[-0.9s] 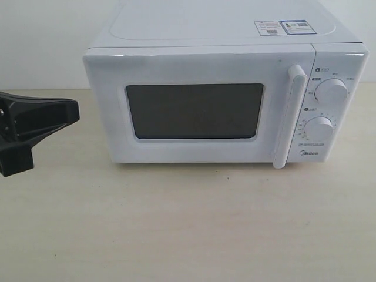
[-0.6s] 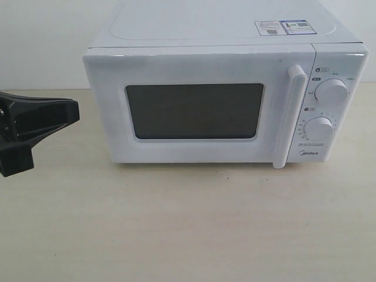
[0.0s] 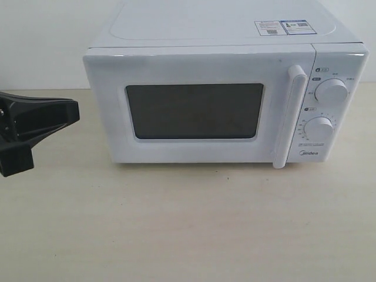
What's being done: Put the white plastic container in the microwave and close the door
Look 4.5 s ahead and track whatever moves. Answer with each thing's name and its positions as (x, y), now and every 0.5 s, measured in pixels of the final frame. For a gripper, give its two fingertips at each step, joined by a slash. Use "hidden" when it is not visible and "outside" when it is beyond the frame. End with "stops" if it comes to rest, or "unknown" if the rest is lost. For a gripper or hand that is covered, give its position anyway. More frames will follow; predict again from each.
robot's left gripper: (77, 107)/(79, 108) outside outside outside outside outside outside stops

